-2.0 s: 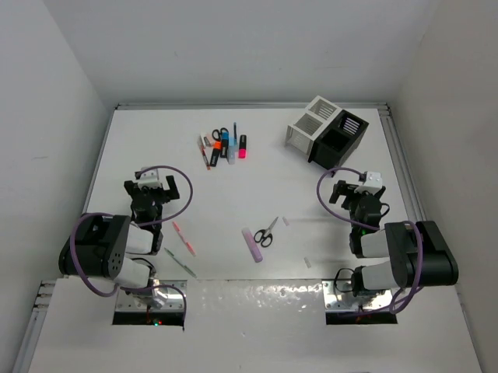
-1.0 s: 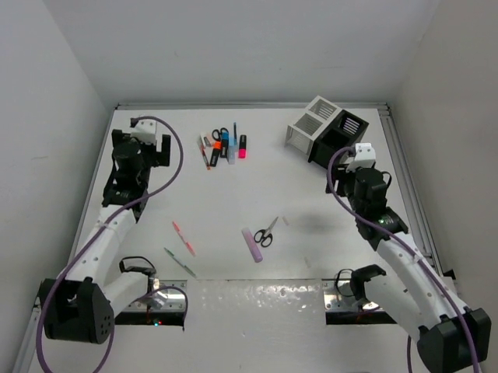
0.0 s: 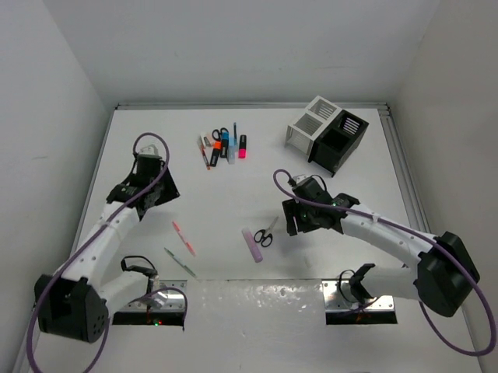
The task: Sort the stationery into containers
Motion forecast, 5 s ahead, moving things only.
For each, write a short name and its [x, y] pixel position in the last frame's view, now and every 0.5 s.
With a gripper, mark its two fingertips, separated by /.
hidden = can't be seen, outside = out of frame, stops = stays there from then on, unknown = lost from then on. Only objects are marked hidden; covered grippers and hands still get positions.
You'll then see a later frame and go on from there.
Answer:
orange pen: [184, 239] [184, 239] [184, 239] [186, 233] [187, 196] [194, 172] [197, 173] [194, 172] [193, 171] [193, 170] [209, 172]
robot's left gripper: [167, 195]/[176, 191] [180, 231]/[190, 226] [182, 240]/[192, 234] [188, 230]/[190, 229] [185, 200]/[187, 199] [195, 171]/[197, 172] [197, 176]/[199, 177] [194, 175]/[196, 176] [193, 174]/[195, 175] [193, 174]/[195, 175] [208, 174]/[210, 175]
robot's right gripper: [288, 230]/[305, 226] [284, 227]/[300, 223] [286, 226]/[302, 222] [292, 226]/[309, 223] [299, 221]/[311, 220] [294, 215]/[303, 212] [284, 223]/[291, 219] [283, 216]/[286, 215] [285, 219]/[290, 217] [288, 219]/[289, 218] [283, 150]/[283, 150]

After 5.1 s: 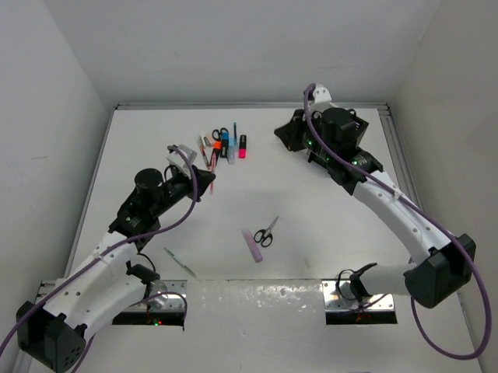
orange pen: [212, 173] [220, 171] [225, 170] [226, 169] [226, 169] [226, 169] [226, 169] [225, 169] [225, 168] [225, 168] [229, 174]
robot's left gripper: [214, 174]/[215, 175] [224, 170]/[226, 171] [227, 170]/[228, 171] [228, 171]/[229, 172] [227, 171]/[229, 171] [227, 169]/[228, 170] [226, 169]/[228, 170] [226, 168]/[228, 169] [226, 167]/[227, 168] [225, 166]/[227, 166] [228, 171]/[230, 172]
robot's right gripper: [276, 131]/[277, 131] [233, 131]/[234, 131] [222, 134]/[222, 134] [222, 135]/[222, 135] [221, 136]/[222, 135] [222, 134]/[223, 133] [223, 135]/[223, 135] [221, 139]/[221, 138] [222, 137]/[222, 137] [222, 142]/[222, 141] [229, 152]/[229, 152]

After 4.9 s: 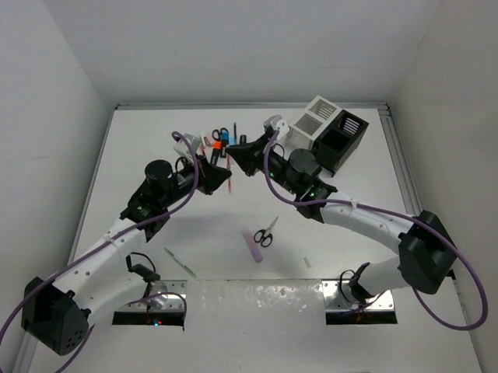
orange pen: [229, 172] [228, 181] [225, 186] [221, 163] [221, 157] [223, 156] [224, 155] [222, 160] [221, 162] stops
clear pen cap: [228, 152] [231, 162] [230, 167] [222, 144] [222, 139] [224, 138] [226, 138] [224, 141] [224, 143] hidden hidden
robot's left gripper: [227, 169]/[229, 169] [228, 178]/[229, 179] [225, 182]/[226, 183] [221, 164]/[223, 165] [221, 160]/[223, 161] [224, 162]/[226, 163] [220, 156]/[232, 166] [225, 157]/[230, 161] [228, 159]/[230, 161] stops
robot's right gripper: [227, 149]/[227, 149] [230, 160]/[231, 160] [230, 165]/[230, 165] [223, 184]/[227, 180] [229, 164]/[243, 150] [216, 155]/[228, 144] [219, 146]/[220, 145] [218, 151]/[219, 150] [217, 152]/[227, 144] [221, 141]/[227, 136] [222, 144]/[223, 144]

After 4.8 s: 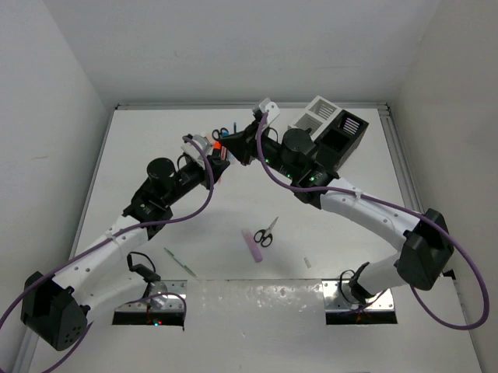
orange pen: [222, 162] [223, 167] [223, 165] [225, 157] hidden hidden hidden hidden hidden [346, 121] [346, 121]
clear pen cap: hidden hidden [224, 144] [227, 139] hidden hidden hidden hidden hidden [352, 112] [352, 112]
robot's left gripper: [228, 160]/[230, 162] [228, 168]/[230, 170] [228, 161]/[230, 163] [227, 159]/[229, 161] [199, 147]/[226, 158] [170, 156]/[199, 154] [160, 165]/[188, 158] [155, 171]/[182, 162] [128, 179]/[152, 164] [93, 183]/[117, 161] [87, 175]/[114, 153]
robot's right gripper: [222, 138]/[222, 137] [224, 150]/[224, 150] [219, 155]/[224, 151] [215, 149]/[215, 148] [290, 108]/[291, 108] [353, 92]/[355, 92] [352, 110]/[353, 110] [341, 110]/[359, 113] [227, 180]/[238, 168] [189, 262]/[193, 247] [176, 263]/[180, 254]

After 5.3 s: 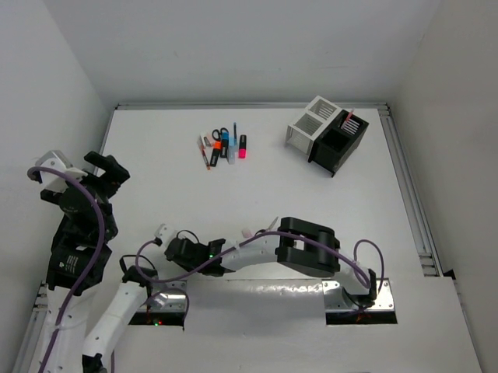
green pen: hidden hidden [217, 193] [218, 155] [219, 141] [215, 140] [202, 148] [197, 150] stops
robot's left gripper: [85, 175]/[113, 154] [93, 176]/[121, 157] [161, 178]/[171, 178] [213, 166]/[225, 172] [227, 155]/[236, 160] [228, 154]/[230, 156] [209, 160]/[211, 161] [204, 160]/[207, 161] stops
robot's right gripper: [182, 258]/[184, 254] [208, 240]/[208, 239] [218, 185]/[218, 185] [216, 149]/[216, 149] [221, 140]/[222, 140] [223, 143]/[230, 141] [281, 216]/[292, 212] [305, 260]/[316, 257] [306, 261]/[308, 260] stops

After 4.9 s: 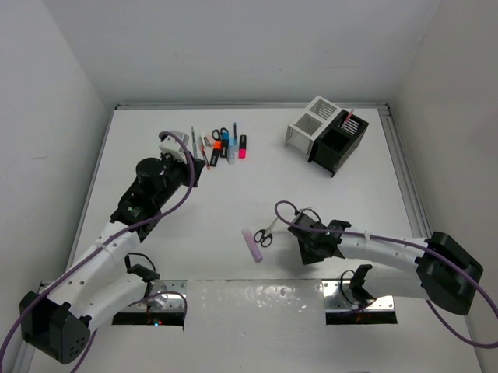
green pen: [195, 149] [209, 154] [221, 153] [228, 154] [233, 155] stops
robot's left gripper: [202, 160]/[205, 161] [218, 166]/[220, 168] [234, 170]/[236, 172] [235, 167]/[237, 168] [242, 170]/[244, 172] stops
robot's right gripper: [305, 261]/[306, 261] [261, 131]/[261, 131] [224, 103]/[225, 102] [221, 114]/[221, 114] [231, 116]/[231, 116] [234, 122]/[234, 122] [236, 121]/[236, 121] [235, 123]/[235, 123] [234, 124]/[235, 124] [235, 128]/[236, 128] [236, 133]/[236, 133]

